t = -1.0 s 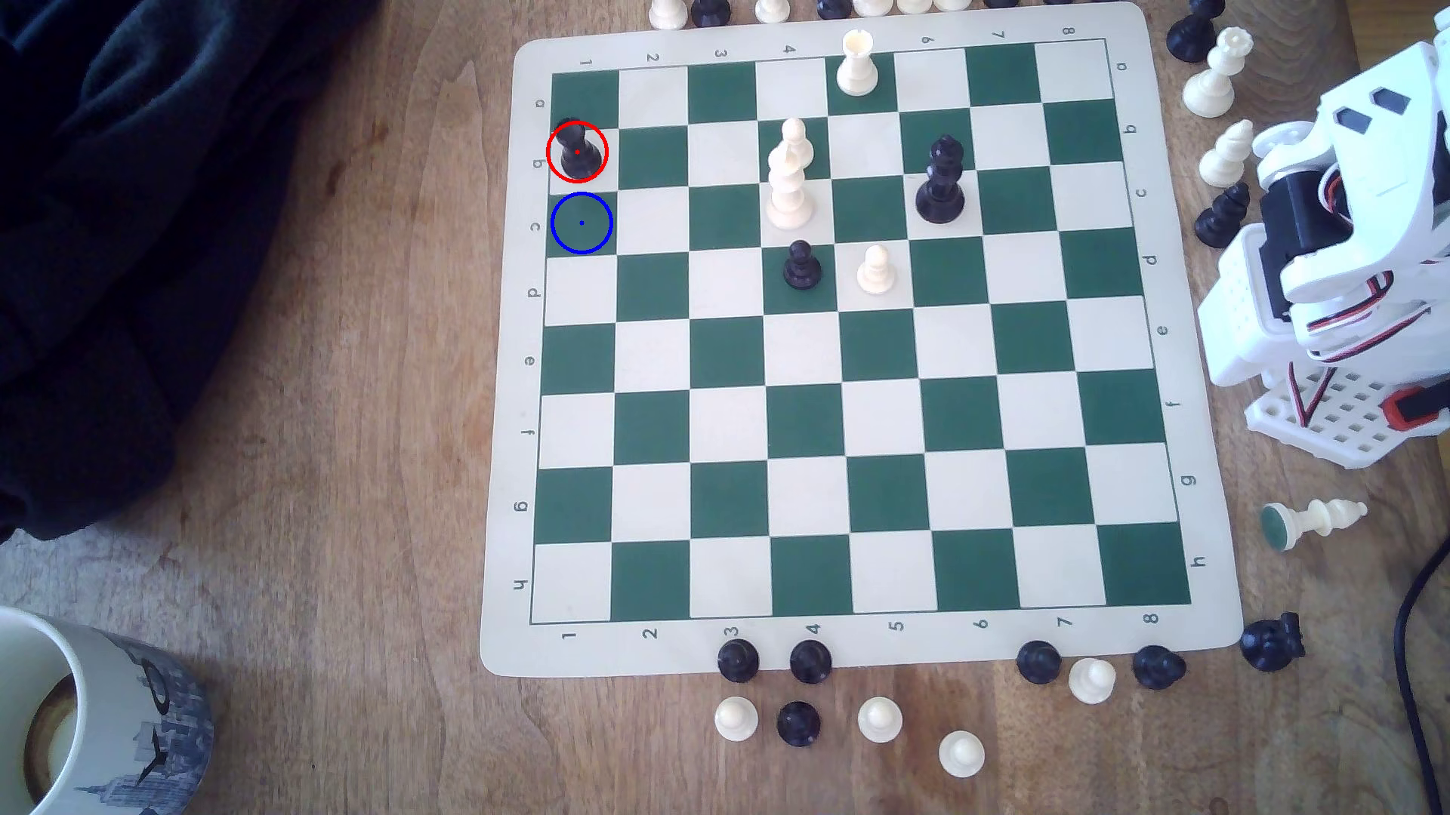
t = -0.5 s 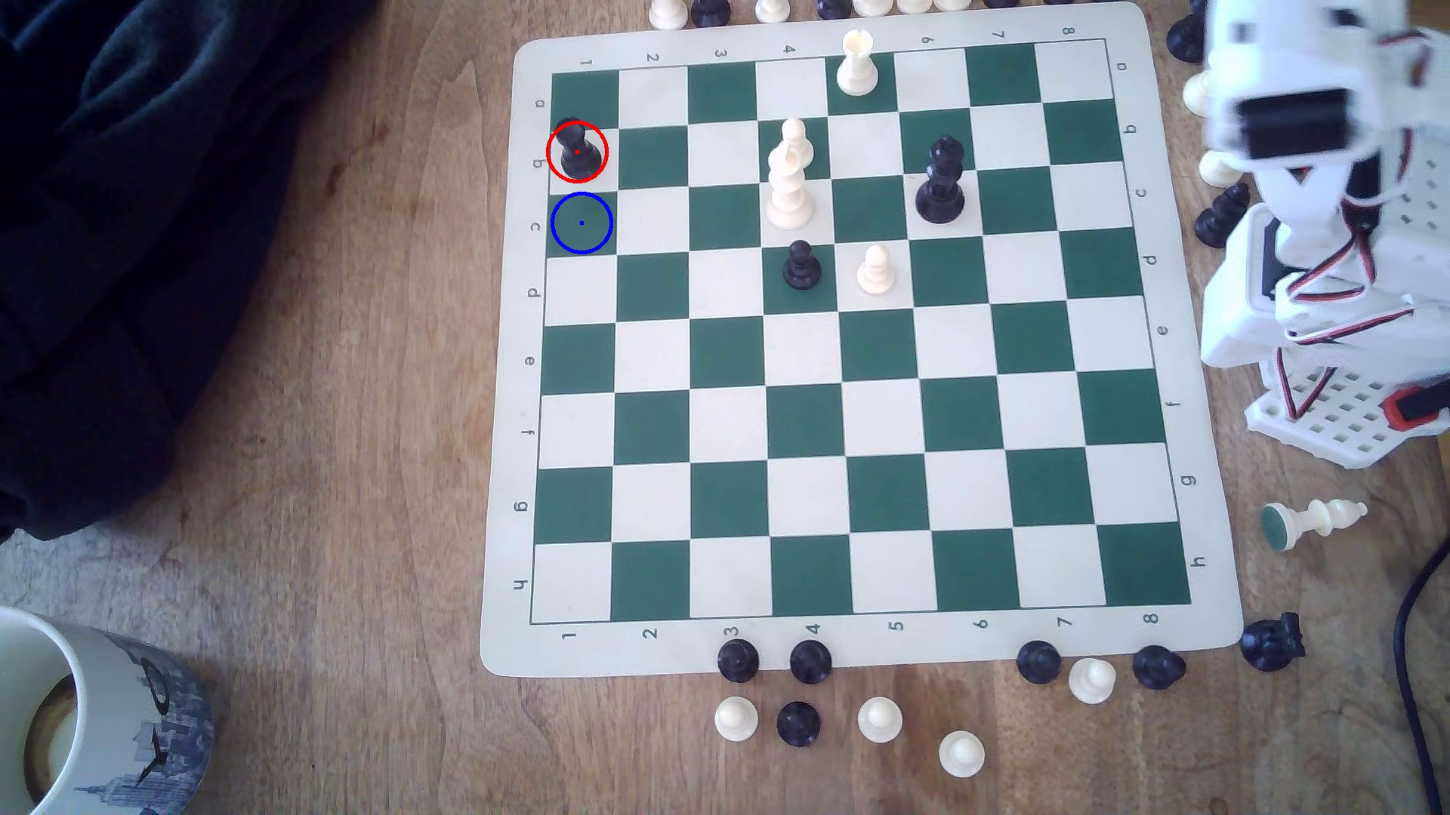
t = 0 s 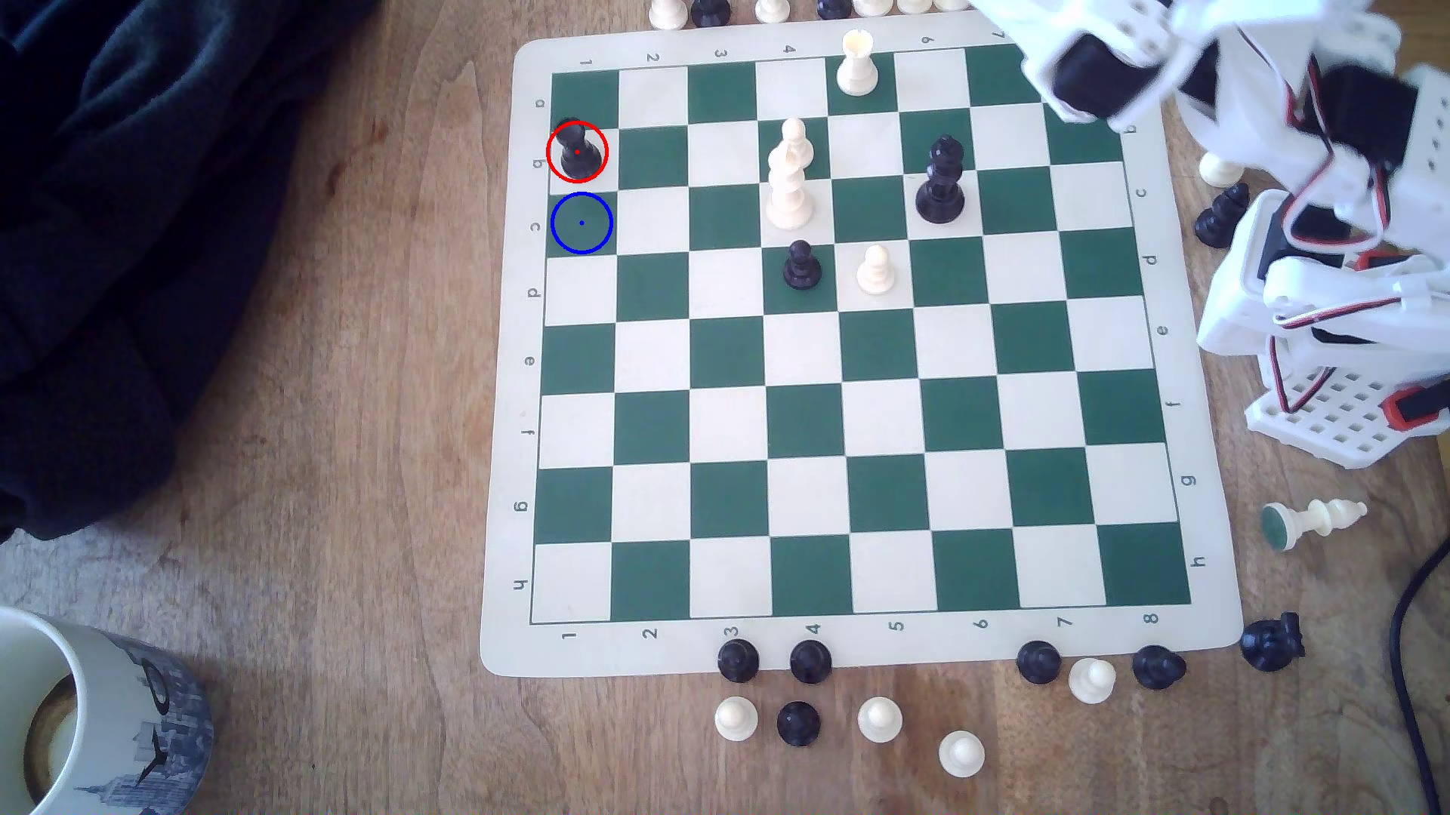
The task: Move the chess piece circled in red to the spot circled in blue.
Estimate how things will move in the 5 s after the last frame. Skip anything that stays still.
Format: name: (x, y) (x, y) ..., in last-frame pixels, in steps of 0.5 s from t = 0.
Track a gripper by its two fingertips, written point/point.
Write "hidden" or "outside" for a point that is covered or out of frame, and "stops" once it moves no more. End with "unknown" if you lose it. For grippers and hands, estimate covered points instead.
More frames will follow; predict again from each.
black chess piece: (578, 152) (578, 152) (578, 152) (578, 152) (578, 152) (578, 152) (578, 152) (576, 150) (571, 145) (570, 155) (577, 189)
gripper: outside (737, 40)/(738, 40) (643, 73)/(644, 73) (591, 69)/(611, 85) (573, 106)/(607, 132) (573, 136)/(609, 160) (574, 148)/(610, 172) (557, 141)/(592, 164) (545, 133)/(561, 144) (540, 127)/(556, 137) (534, 174)/(551, 183)

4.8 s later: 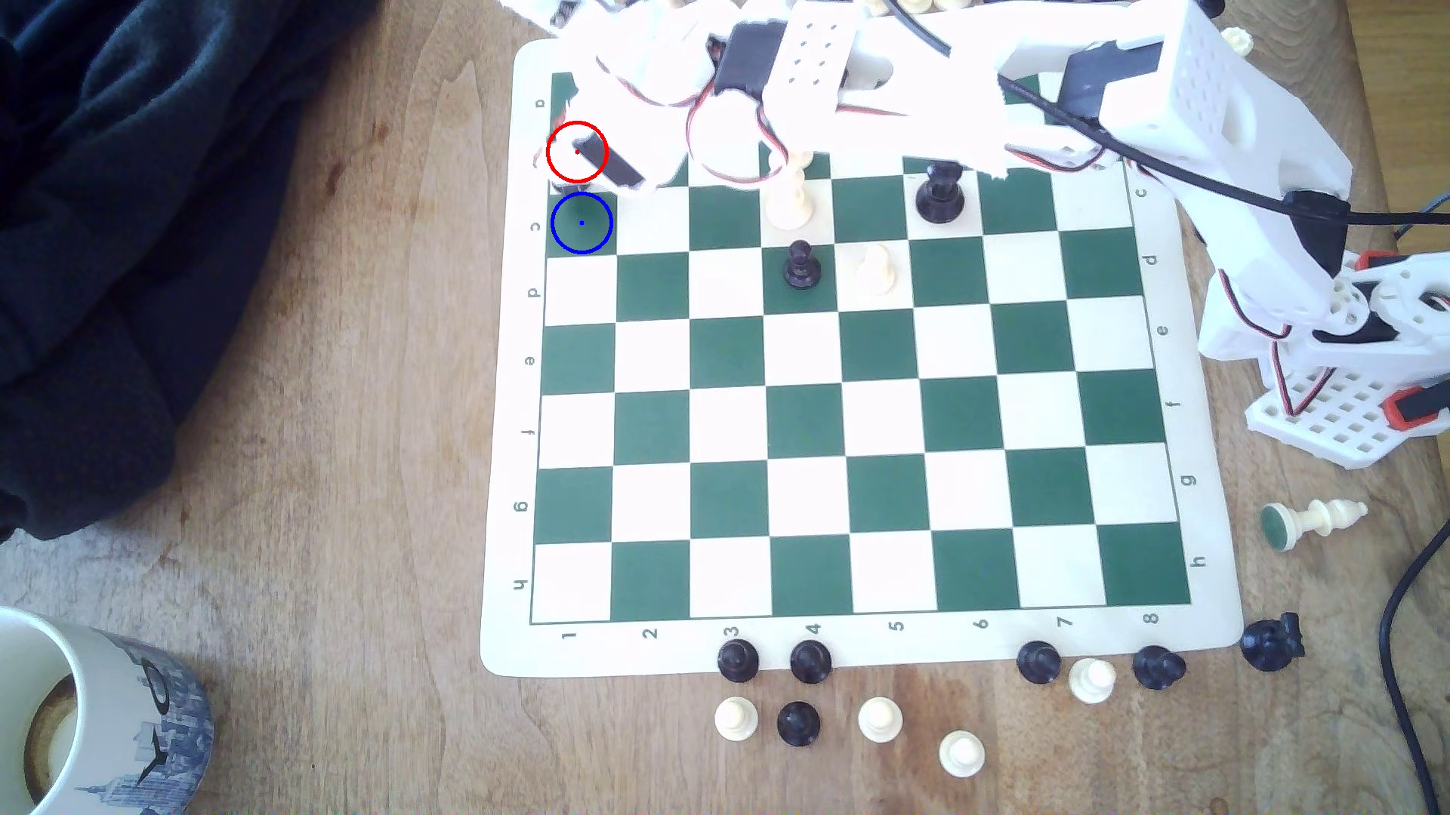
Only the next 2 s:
black chess piece: (573, 174) (582, 211) (582, 217) hidden hidden
gripper: (544, 156)/(560, 166) (539, 178)/(555, 187) (542, 185)/(558, 194) (540, 198)/(556, 207) (557, 212)/(589, 228)

